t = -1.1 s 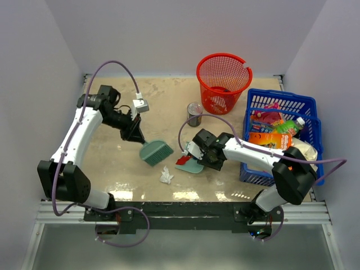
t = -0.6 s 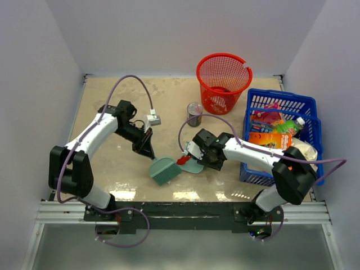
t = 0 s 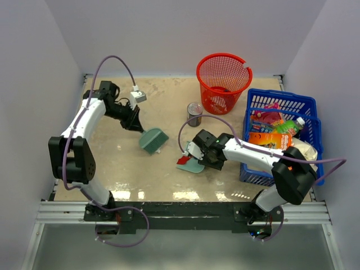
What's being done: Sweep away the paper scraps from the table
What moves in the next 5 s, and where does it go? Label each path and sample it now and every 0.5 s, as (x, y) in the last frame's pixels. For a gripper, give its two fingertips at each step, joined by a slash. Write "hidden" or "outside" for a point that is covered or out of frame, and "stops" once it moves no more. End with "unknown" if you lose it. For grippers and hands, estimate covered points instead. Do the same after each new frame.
green hand brush: (151, 139) (146, 128) (144, 133) (155, 138) (161, 139) (148, 148) (160, 156) (159, 136) (145, 122) (143, 130) (145, 129)
green dustpan: (194, 159) (194, 159) (192, 160) (191, 160) (190, 161) (190, 161) (190, 161) (190, 161) (178, 137) (194, 75) (226, 43)
white paper scrap: (156, 147) (156, 147) (156, 147) (166, 154) (181, 163) (181, 163) (181, 164) (182, 165) (171, 140) (187, 77) (219, 43)
red paper scrap: (183, 160) (183, 160) (182, 161) (184, 163) (191, 166) (191, 166) (191, 167) (193, 167) (182, 144) (192, 87) (219, 54)
blue paper scrap: hidden hidden (191, 155) (191, 156) (191, 156) (191, 156) (191, 156) (192, 155) (183, 128) (204, 74) (239, 39)
robot's left gripper: (143, 130)/(144, 130) (136, 118)/(136, 119) (128, 125)/(128, 125) (153, 134)/(154, 134) (151, 125)/(152, 125) (136, 144)/(137, 144) (157, 148)/(157, 149) (153, 128)/(154, 129) (133, 110)/(134, 110) (136, 125)/(137, 125) (138, 124)/(138, 124)
robot's right gripper: (218, 167)/(219, 162) (218, 166)/(219, 161) (217, 167)/(218, 162) (215, 167)/(216, 162) (213, 169)/(214, 164) (213, 169)/(214, 165) (212, 170)/(213, 165) (214, 169)/(215, 164) (202, 157)/(204, 152) (202, 106)/(207, 103) (230, 73)/(236, 71)

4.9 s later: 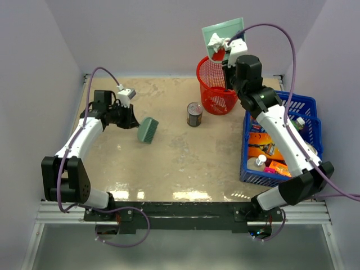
green hand brush: (145, 129) (146, 129) (146, 130) (146, 132) (146, 132) (148, 134) (153, 120) (148, 141) (145, 149) (142, 149) (144, 152)
green dustpan: (224, 43) (237, 44) (238, 50) (238, 68) (239, 60) (239, 51) (198, 42) (190, 117) (187, 161) stops
white paper scrap: (218, 42) (229, 47) hidden hidden hidden hidden hidden hidden (220, 105) stops
red paper scrap: (219, 54) hidden (240, 47) hidden hidden hidden hidden hidden hidden hidden hidden
blue paper scrap: (238, 38) (250, 41) (247, 41) hidden hidden hidden hidden hidden (228, 94) stops
robot's left gripper: (138, 124)/(138, 124) (138, 124)/(139, 124) (138, 126)/(139, 126) (138, 127)/(139, 127) (138, 127)/(139, 127) (139, 128)/(140, 129) (143, 115)/(144, 115) (137, 133)/(138, 133) (134, 140)/(134, 140) (122, 142)/(131, 141) (110, 139)/(126, 140)
robot's right gripper: (228, 74)/(234, 73) (244, 72)/(250, 70) (257, 67)/(261, 62) (257, 78)/(258, 73) (259, 73)/(260, 68) (258, 70)/(260, 65) (217, 64)/(221, 60) (214, 129)/(216, 125) (210, 163)/(210, 158) (208, 163)/(208, 157) (200, 156)/(205, 136)

